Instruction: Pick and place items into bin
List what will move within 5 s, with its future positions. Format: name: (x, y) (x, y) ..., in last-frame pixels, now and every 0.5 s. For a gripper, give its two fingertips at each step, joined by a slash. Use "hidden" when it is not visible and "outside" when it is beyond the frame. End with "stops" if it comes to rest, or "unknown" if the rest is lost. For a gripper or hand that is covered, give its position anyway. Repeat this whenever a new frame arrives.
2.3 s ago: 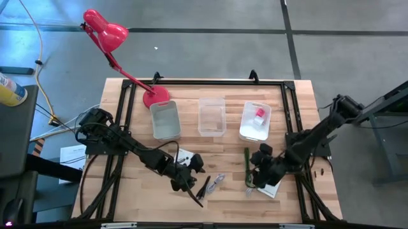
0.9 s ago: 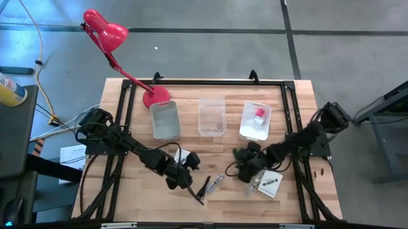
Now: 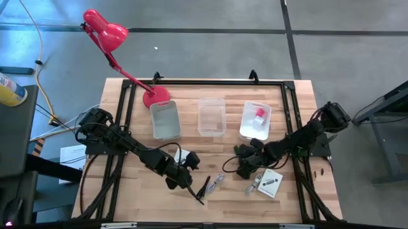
green coiled cable: (243, 163) (242, 162) (242, 161) (240, 159) (235, 151) (231, 144) (223, 126) (214, 112) (211, 111) (211, 114) (212, 117)
robot's left gripper: (198, 169)/(191, 177) (198, 169)/(191, 177) (198, 169)/(191, 177) (198, 169)/(191, 177) (197, 168)/(190, 176) (193, 166)/(186, 174) stops
robot's right gripper: (239, 161)/(241, 156) (239, 161)/(242, 157) (239, 164)/(243, 159) (239, 162)/(239, 161) (233, 162)/(234, 161) (229, 152)/(230, 151) (221, 124)/(222, 123) (213, 111)/(213, 110) (204, 109)/(205, 108) (206, 111)/(206, 111) (216, 124)/(217, 123)

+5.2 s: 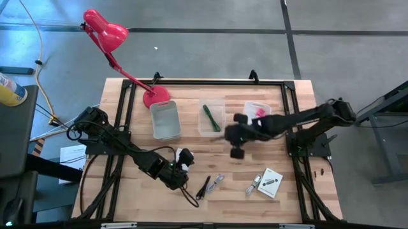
robot's right gripper: (226, 138)/(226, 137) (244, 168)/(243, 165) (252, 185)/(251, 177) (253, 193)/(251, 185) (249, 192)/(248, 186) (239, 181)/(239, 180) (228, 154)/(228, 154) (214, 131)/(214, 131) (211, 117)/(211, 116) (211, 112)/(211, 112) (207, 114)/(209, 111)

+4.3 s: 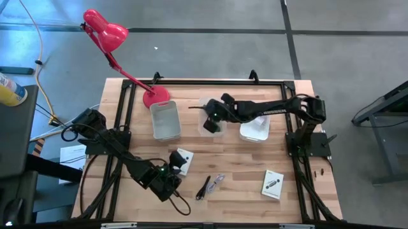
lavender coiled cable: (215, 183) (215, 183) (215, 183) (215, 183) (215, 183) (215, 183) (215, 183) (215, 183) (215, 182) (218, 176) (218, 160)
robot's right gripper: (210, 112)/(210, 112) (209, 114)/(210, 112) (206, 120)/(208, 115) (212, 149)/(212, 144) (218, 174)/(217, 169) (220, 181)/(218, 175) (219, 182)/(217, 176) (219, 182)/(217, 177) (218, 179)/(217, 179) (220, 176)/(219, 175) (222, 157)/(222, 157)

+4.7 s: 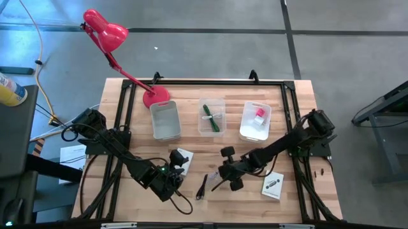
lavender coiled cable: (219, 173) (217, 152) (215, 130) (214, 113) stops
robot's left gripper: (188, 160)/(184, 169) (188, 160)/(184, 168) (188, 159)/(185, 167) (188, 159)/(184, 167) (188, 159)/(184, 167) (188, 158)/(184, 166) (194, 177)/(188, 185) (202, 182)/(195, 190) (202, 183)/(198, 191) (200, 191)/(197, 197) (208, 196)/(205, 200)
robot's right gripper: (221, 171)/(220, 170) (222, 141)/(222, 140) (220, 113)/(220, 112) (217, 110)/(217, 109) (215, 113)/(217, 109) (211, 129)/(211, 125) (211, 130)/(212, 126) (217, 152)/(217, 147) (227, 177)/(226, 171) (232, 181)/(232, 176) (232, 179)/(231, 174)

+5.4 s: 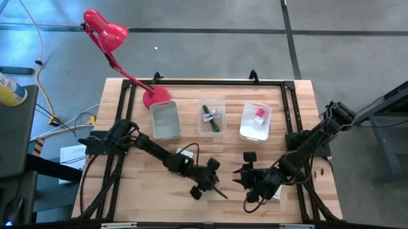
robot's left gripper: (219, 182)/(216, 187) (208, 181)/(205, 185) (190, 171)/(188, 174) (182, 165)/(180, 169) stops
robot's right gripper: (233, 179)/(233, 174) (234, 174)/(234, 168) (225, 169)/(226, 164) (215, 171)/(216, 166) (209, 167)/(213, 160) (211, 169)/(215, 162) (209, 169)/(213, 163) (209, 168)/(211, 162) (211, 164)/(212, 162) (214, 155)/(214, 154) (213, 135)/(214, 134)

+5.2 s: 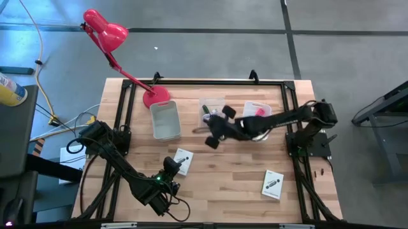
white product box: (273, 184) (273, 184) (273, 184) (273, 184) (273, 184) (273, 184) (273, 184) (273, 184) (265, 182) (254, 182) (242, 182)
robot's right gripper: (209, 124)/(209, 123) (210, 107)/(211, 106) (207, 110)/(208, 108) (209, 120)/(211, 115) (238, 148)/(240, 143) (258, 177)/(260, 172) (276, 187)/(278, 182) (284, 187)/(287, 182) (276, 184)/(278, 179) (260, 174)/(262, 169) (261, 177)/(263, 172)

